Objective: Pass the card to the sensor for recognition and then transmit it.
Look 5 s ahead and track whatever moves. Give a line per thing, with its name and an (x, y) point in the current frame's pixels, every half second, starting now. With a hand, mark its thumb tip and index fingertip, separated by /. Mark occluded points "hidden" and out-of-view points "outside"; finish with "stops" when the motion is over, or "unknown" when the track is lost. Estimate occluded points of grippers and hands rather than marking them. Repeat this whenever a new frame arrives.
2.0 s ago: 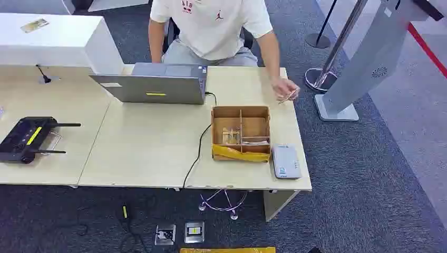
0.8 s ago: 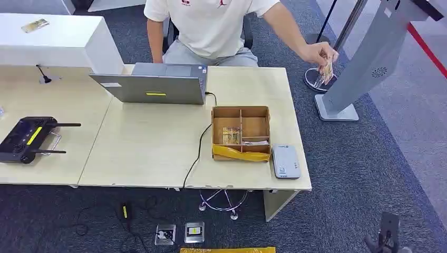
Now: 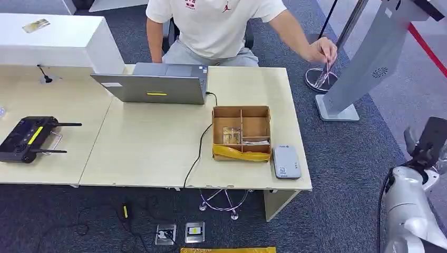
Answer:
tan printed card: (328, 71) (333, 50) (300, 69) (296, 63) (297, 71) (294, 87) (301, 108) (304, 127) (300, 138) (296, 148) (293, 158)
hand (human) on the left: (325, 60)/(330, 59) (323, 39)/(330, 40) (284, 61)/(291, 60) (282, 65)/(290, 63) (269, 71)/(276, 71) (279, 93)/(285, 93) (279, 98)/(285, 99) (278, 99)/(284, 100) stops
right hand (robot): (408, 128)/(433, 126) (349, 96)/(376, 35) (305, 82)/(314, 29) (299, 66)/(304, 46) (302, 64)/(302, 56) (299, 81)/(298, 72) (305, 103)/(305, 94) (309, 122)/(307, 114) (304, 133)/(299, 129) (300, 143)/(295, 138) (296, 153)/(291, 147)

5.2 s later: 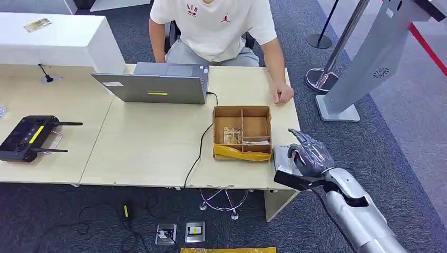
tan printed card: (291, 161) (298, 150) (304, 139) (316, 105) (324, 55) (308, 46) (273, 73) (252, 90) stops
hand (human) on the left: (276, 100)/(282, 101) (274, 93)/(279, 95) (273, 86)/(277, 89) (282, 75)/(290, 75) (303, 59)/(313, 50) (301, 50)/(307, 41) (270, 69)/(277, 68) (264, 86)/(270, 87) (270, 89)/(276, 90) stops
right hand (robot): (295, 157)/(290, 150) (302, 146)/(298, 139) (309, 135)/(307, 128) (323, 100)/(321, 92) (332, 51)/(329, 42) (315, 43)/(314, 34) (299, 61)/(307, 35) (283, 99)/(298, 62) (276, 131)/(289, 94) (277, 154)/(284, 115) (270, 152)/(277, 119)

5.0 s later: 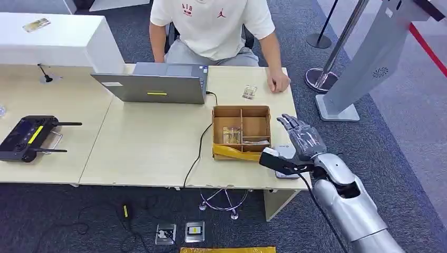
thin printed card: (254, 143) (254, 143) (254, 143) (254, 143) (254, 143) (254, 143) (254, 141) (253, 142) (254, 140) (272, 92) (278, 62)
hand (human) on the left: (272, 89)/(278, 90) (272, 89)/(278, 90) (272, 89)/(279, 90) (272, 89)/(279, 90) (272, 88)/(279, 89) (272, 88)/(279, 89) (272, 88)/(279, 89) (272, 88)/(279, 89) (269, 68)/(272, 75) (265, 70)/(271, 80) (275, 62)/(283, 63)
right hand (robot): (270, 152)/(277, 119) (256, 156)/(263, 121) (251, 152)/(255, 119) (251, 151)/(253, 118) (250, 150)/(253, 117) (249, 148)/(249, 117) (254, 144)/(251, 131) (257, 142)/(252, 138) (258, 139)/(254, 135) (278, 94)/(277, 88) (291, 58)/(286, 52)

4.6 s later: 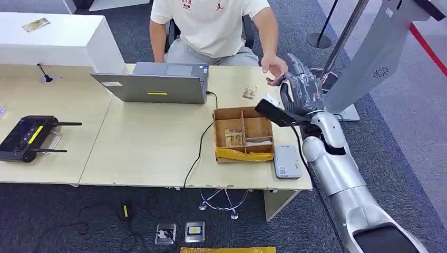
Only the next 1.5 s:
thin printed card: (276, 80) (279, 58) (265, 74) (254, 86)
hand (human) on the left: (265, 71)/(271, 82) (277, 59)/(286, 58) (266, 68)/(273, 71) (257, 75)/(263, 81)
right hand (robot): (284, 83)/(282, 76) (293, 52)/(287, 45) (286, 62)/(283, 38) (281, 70)/(280, 33)

